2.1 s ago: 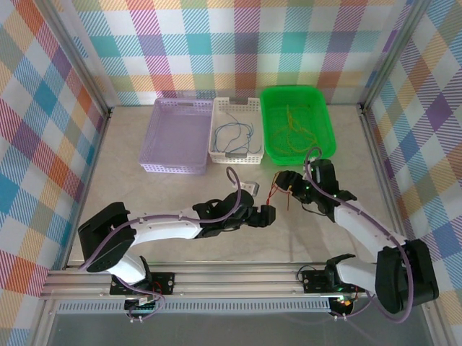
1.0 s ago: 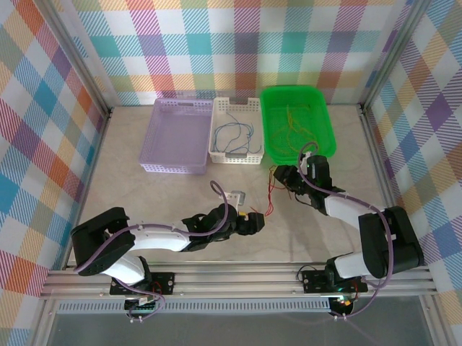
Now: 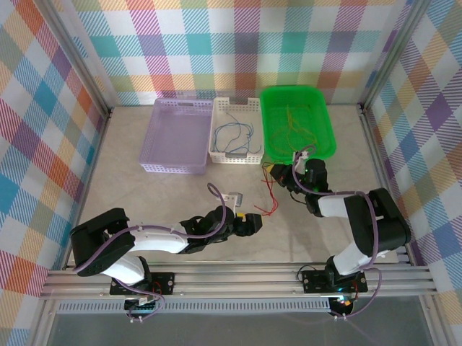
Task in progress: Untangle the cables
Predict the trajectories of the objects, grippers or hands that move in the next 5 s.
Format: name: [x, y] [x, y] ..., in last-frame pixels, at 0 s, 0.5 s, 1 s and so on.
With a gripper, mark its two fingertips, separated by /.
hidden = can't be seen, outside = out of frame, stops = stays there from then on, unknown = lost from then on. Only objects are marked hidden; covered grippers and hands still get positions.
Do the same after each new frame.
red cable: [271, 176] [280, 177] [285, 180] [284, 185] [284, 186] [284, 186] [288, 181] [295, 174] [302, 166] [248, 135] [204, 112]
red cable: [270, 198] [279, 205] [284, 211] [284, 217] [284, 218] [282, 218] [261, 218] [229, 217] [197, 216] [175, 214] [157, 213]
red cable: [271, 195] [278, 201] [282, 207] [283, 213] [282, 216] [280, 216] [260, 215] [227, 214] [194, 213] [172, 210] [154, 208]
robot's left gripper: [244, 216]/[261, 218] [244, 212]/[259, 213] [256, 202]/[271, 203] [259, 201]/[272, 200] [260, 198]/[273, 196] [262, 197]/[273, 192] [271, 194]/[276, 192] [252, 198]/[252, 198] [195, 200]/[195, 200] [166, 202]/[166, 202] [162, 201]/[162, 201]
robot's right gripper: [269, 168]/[269, 168] [272, 170]/[272, 170] [276, 182]/[276, 182] [273, 188]/[273, 188] [274, 191]/[274, 191] [274, 192]/[274, 192] [275, 191]/[275, 191] [284, 188]/[284, 188] [292, 162]/[292, 162] [239, 125]/[239, 125] [190, 107]/[190, 107]

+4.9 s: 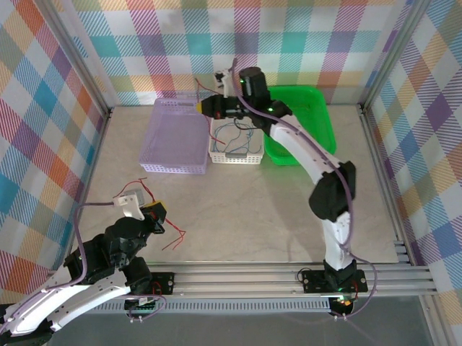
red cable: [206, 110] [195, 122] [185, 134] [174, 146] [170, 149] [167, 151] stops
red cable: [157, 213] [158, 214] [158, 214] [158, 214] [177, 213] [196, 210] [211, 201] [219, 197] [221, 197] [222, 200] [224, 193]
red cable: [154, 208] [154, 208] [154, 208] [154, 208] [173, 207] [191, 204] [207, 196] [215, 192] [217, 192] [218, 195] [219, 184]
robot's left gripper: [162, 201]/[162, 201] [162, 201]/[162, 201] [162, 202]/[162, 202] [163, 202]/[163, 202] [175, 202]/[175, 202] [201, 186]/[201, 186] [217, 179]/[217, 179] [219, 179]/[219, 179] [220, 180]/[220, 180] [217, 183]/[224, 181] [204, 197]/[222, 194]
robot's right gripper: [197, 108]/[197, 108] [180, 120]/[180, 120] [179, 139]/[179, 139] [175, 144]/[181, 144] [180, 123]/[188, 122] [225, 178]/[231, 172] [225, 206]/[229, 202] [228, 205]/[234, 200] [228, 208]/[234, 203] [229, 207]/[229, 207] [231, 196]/[231, 196]

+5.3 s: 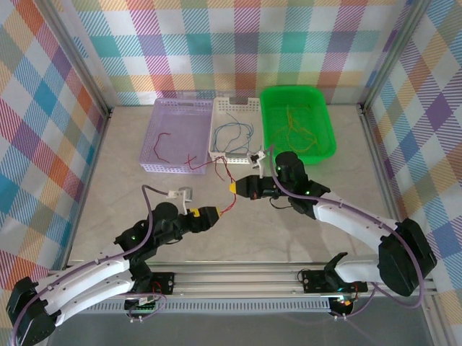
red cable: [224, 189] [224, 189] [222, 191] [220, 193] [217, 195] [214, 197] [212, 201] [212, 206] [216, 211] [214, 213] [202, 208]
red cable: [219, 177] [219, 177] [216, 178] [214, 180] [210, 181] [206, 181] [203, 182] [207, 187] [216, 195] [234, 191] [277, 181]
robot's left gripper: [204, 211]/[218, 210] [208, 214]/[222, 215] [198, 211]/[210, 205] [199, 211]/[207, 203] [213, 218]/[224, 215] [218, 216]/[226, 217] [222, 218]/[222, 218] [217, 221]/[217, 221] [215, 230]/[215, 230] [201, 231]/[201, 231] [180, 225]/[180, 225]
robot's right gripper: [230, 187]/[230, 187] [230, 185]/[230, 185] [228, 188]/[228, 188] [225, 190]/[225, 190] [221, 192]/[221, 192] [216, 190]/[216, 190] [213, 191]/[213, 191] [218, 192]/[218, 192] [224, 201]/[224, 201] [248, 193]/[248, 193] [289, 186]/[289, 186]

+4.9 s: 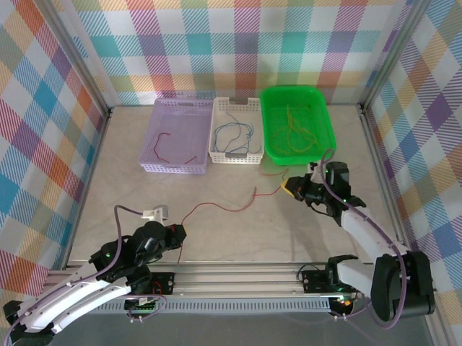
red cable: [208, 212] [177, 192] [176, 155] [173, 131] [175, 128] [180, 136] [183, 141] [184, 138] [184, 135] stops
red cable: [275, 181] [284, 183] [287, 185] [287, 181] [286, 178] [285, 178] [285, 177] [284, 178] [284, 178] [271, 169] [249, 155]
robot's left gripper: [184, 228]/[184, 228] [168, 198]/[168, 198] [168, 158]/[168, 158] [169, 126]/[169, 126] [178, 121]/[178, 121] [186, 141]/[186, 141] [189, 144]/[189, 144] [188, 144]/[193, 142] [183, 138]/[197, 132] [164, 125]/[187, 115] [139, 166]/[164, 156]
robot's right gripper: [282, 184]/[282, 184] [292, 191]/[292, 191] [294, 190]/[294, 190] [295, 190]/[295, 190] [294, 190]/[294, 190] [295, 189]/[295, 189] [294, 190]/[294, 190] [294, 191]/[294, 191] [294, 192]/[294, 192] [291, 184]/[291, 184] [265, 170]/[265, 170]

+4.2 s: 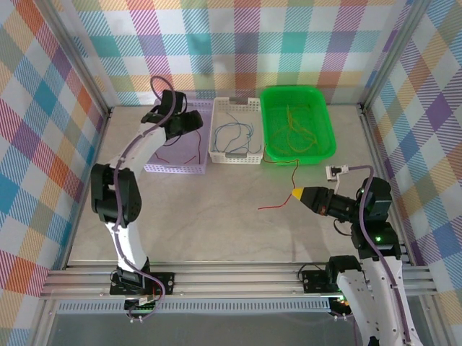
red cable: [284, 178] [262, 164] [240, 149] [221, 139] [206, 134] [198, 130] [192, 127] [184, 131] [179, 139] [181, 140] [185, 139]
robot's left gripper: [178, 128]/[196, 121] [152, 138]/[178, 128] [134, 178]/[160, 168] [126, 182]/[153, 171] stops
robot's right gripper: [293, 191]/[293, 191] [280, 180]/[280, 180] [253, 160]/[253, 160] [229, 143]/[229, 143] [218, 136]/[218, 136] [206, 130]/[206, 130] [197, 126]/[197, 126] [189, 129]/[189, 129] [187, 140]/[187, 140] [190, 141]/[190, 141] [193, 147]/[193, 147]

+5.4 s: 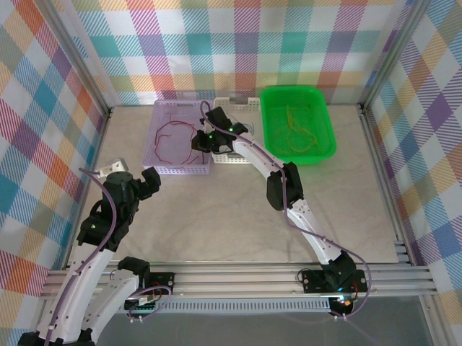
robot's left gripper: [123, 183]/[149, 171] [123, 183]/[150, 171] [122, 183]/[149, 171] [123, 186]/[150, 174] [124, 188]/[150, 176] [122, 193]/[145, 176] [122, 195]/[146, 179] [127, 189]/[154, 178] [128, 186]/[156, 176] [131, 185]/[159, 177] [134, 186]/[162, 180]
robot's right gripper: [192, 148]/[192, 148] [187, 144]/[194, 146] [177, 125]/[198, 126] [183, 121]/[206, 117] [213, 125]/[240, 116] [283, 138]/[312, 137] [308, 155]/[336, 158] [319, 160]/[346, 165] [309, 167]/[334, 168] [309, 166]/[334, 167] [306, 168]/[330, 168]

